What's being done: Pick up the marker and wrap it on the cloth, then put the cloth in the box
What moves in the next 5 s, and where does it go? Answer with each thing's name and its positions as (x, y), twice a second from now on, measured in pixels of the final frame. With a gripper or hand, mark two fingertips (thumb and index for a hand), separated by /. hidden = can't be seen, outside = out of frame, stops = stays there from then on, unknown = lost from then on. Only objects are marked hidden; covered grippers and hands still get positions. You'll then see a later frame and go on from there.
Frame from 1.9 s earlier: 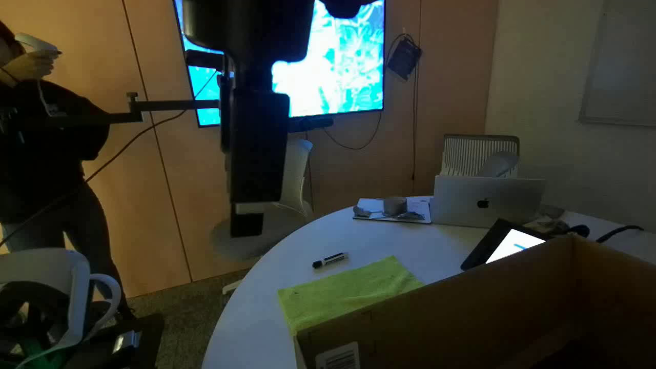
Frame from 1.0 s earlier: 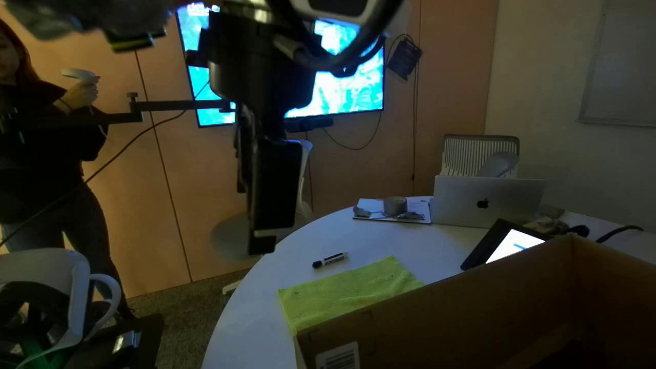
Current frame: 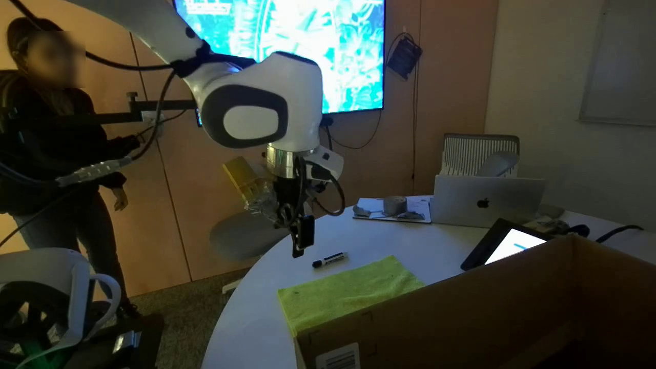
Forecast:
hand on the left: (155, 121)/(163, 125) (174, 133)/(182, 137) (179, 139)/(188, 144) (177, 134)/(185, 138) (181, 132)/(189, 135) (184, 140)/(193, 143) (185, 144)/(194, 147) (186, 145)/(194, 148) (185, 144)/(192, 147) (181, 138)/(189, 142) (169, 129)/(177, 133)
hand on the right: (126, 202)/(121, 210) (125, 204)/(121, 213) (122, 208)/(117, 216) stops
gripper: (299, 255)/(280, 229) (310, 259)/(296, 235) (324, 260)/(312, 239) (326, 260)/(311, 242) (319, 246)/(302, 233) (320, 246)/(302, 234) (328, 260)/(310, 248) (333, 263)/(316, 252) (331, 260)/(323, 255) (328, 260)/(326, 258) (331, 259)/(328, 258)

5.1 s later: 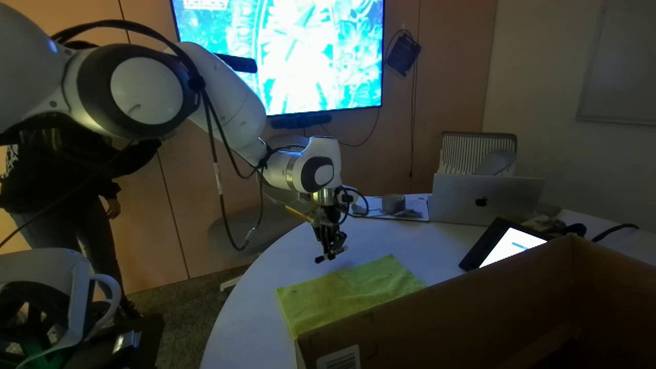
black and white marker: (331, 254) (349, 258) hidden hidden hidden hidden hidden hidden hidden hidden hidden
hand on the left: (167, 128)/(175, 131) (157, 128)/(167, 131) (155, 134)/(164, 138) (153, 141)/(163, 145) (152, 148)/(161, 152) (138, 133)/(148, 137) (123, 137)/(133, 142) (120, 160)/(129, 164) (119, 166)/(128, 170) stops
gripper: (333, 258)/(330, 256) (350, 261)/(347, 259) (358, 293)/(355, 290) (366, 317)/(364, 312) (364, 321)/(362, 317) (364, 319)/(355, 302) (358, 315)/(347, 286) (336, 352)/(335, 314) outside/(331, 345) outside/(336, 357) outside

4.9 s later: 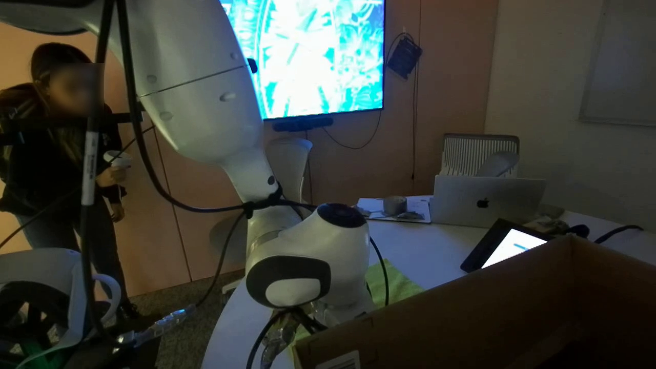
yellow-green cloth: (355, 304) (355, 304) (355, 306) (350, 306) (341, 303) (331, 299) stops
hand on the left: (117, 166)/(127, 170) (114, 155)/(124, 159) (110, 148)/(120, 152) (115, 141)/(124, 145) (125, 147)/(134, 152) (136, 158)/(144, 162) (141, 150)/(150, 154) (144, 134)/(153, 138) (152, 134)/(161, 138) (176, 142)/(185, 147) (174, 140)/(183, 146)
gripper: outside/(334, 368) (328, 363)/(329, 360) (329, 349)/(329, 346) (318, 325)/(318, 322) (294, 285)/(294, 284) (267, 306)/(267, 306) (271, 311)/(269, 306) (285, 297)/(278, 276) (300, 284)/(290, 259) (341, 282)/(328, 258) (360, 289)/(338, 267)

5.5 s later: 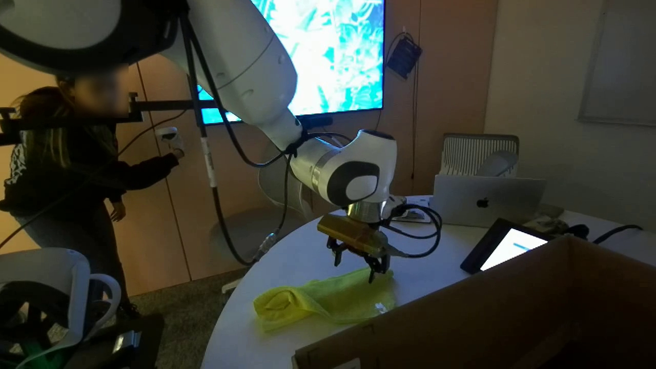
yellow-green cloth: (329, 297) (329, 297) (329, 297) (329, 297) (331, 299) (338, 301) (341, 301) (341, 301) (332, 299) (319, 294) (308, 297)
hand on the left: (172, 138)/(180, 146) (172, 143)/(181, 148) (175, 147)/(184, 150) (176, 152)/(184, 154) (175, 156)/(183, 157) (176, 152)/(184, 153) (177, 144)/(186, 145) (165, 133)/(175, 134) (143, 124)/(153, 127) (139, 130)/(151, 133) (148, 150)/(158, 154)
gripper: (371, 281)/(340, 266) (376, 286)/(340, 280) (379, 287)/(344, 289) (386, 289)/(352, 292) (388, 299)/(359, 301) (385, 302)/(375, 304) (386, 316)/(383, 317) (389, 306)/(385, 306) (361, 282)/(358, 281) (315, 273)/(313, 272) (287, 276)/(285, 275)

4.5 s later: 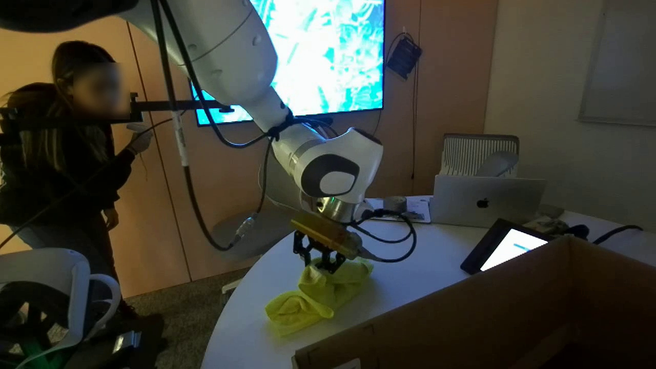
hand on the left: (139, 130)/(151, 133) (149, 151)/(158, 155) (150, 148)/(160, 151) (146, 130)/(156, 133) (143, 130)/(153, 133) (144, 138)/(154, 141) (146, 145)/(156, 148) (147, 151)/(158, 154) (147, 156)/(157, 158) (149, 154)/(159, 157) (146, 134)/(156, 138)
hand on the right: (116, 219)/(111, 229) (117, 218)/(112, 228) (118, 218)/(113, 228) (126, 216)/(121, 225) (127, 215)/(124, 224) (126, 216)/(122, 225) (125, 217)/(122, 226) (124, 218)/(121, 227) (124, 218)/(121, 228) (123, 218)/(120, 228) (127, 216)/(125, 225)
gripper: (312, 273)/(310, 272) (287, 277)/(285, 275) (282, 289)/(282, 288) (292, 286)/(283, 272) (308, 264)/(291, 243) (312, 271)/(291, 252) (323, 281)/(299, 267) (334, 285)/(308, 273) (332, 294)/(306, 284) (329, 300)/(317, 296) (328, 300)/(327, 300)

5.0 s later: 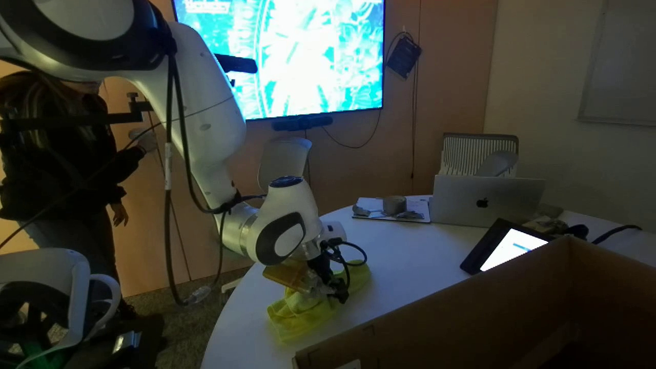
yellow-green cloth: (317, 299) (344, 282) (386, 246) (446, 209) (525, 198) (577, 327) hidden hidden hidden hidden hidden
hand on the left: (146, 134)/(156, 138) (136, 105)/(145, 109) (134, 89)/(144, 94) (128, 77)/(138, 83) (117, 79)/(128, 87) (107, 101)/(118, 109) (106, 106)/(117, 113) (103, 98)/(115, 105) (84, 65)/(96, 69) (72, 37)/(83, 43) (64, 6)/(77, 10)
hand on the right: (127, 216)/(125, 225) (138, 211)/(136, 221) (141, 210)/(139, 219) (142, 209)/(140, 218) (142, 208)/(141, 217) (145, 206)/(144, 215) stops
gripper: (328, 300)/(327, 300) (355, 273)/(355, 273) (391, 235)/(390, 235) (457, 202)/(456, 202) (535, 182)/(534, 182) outside outside outside outside (606, 308)/(542, 263) (468, 203)/(434, 181)

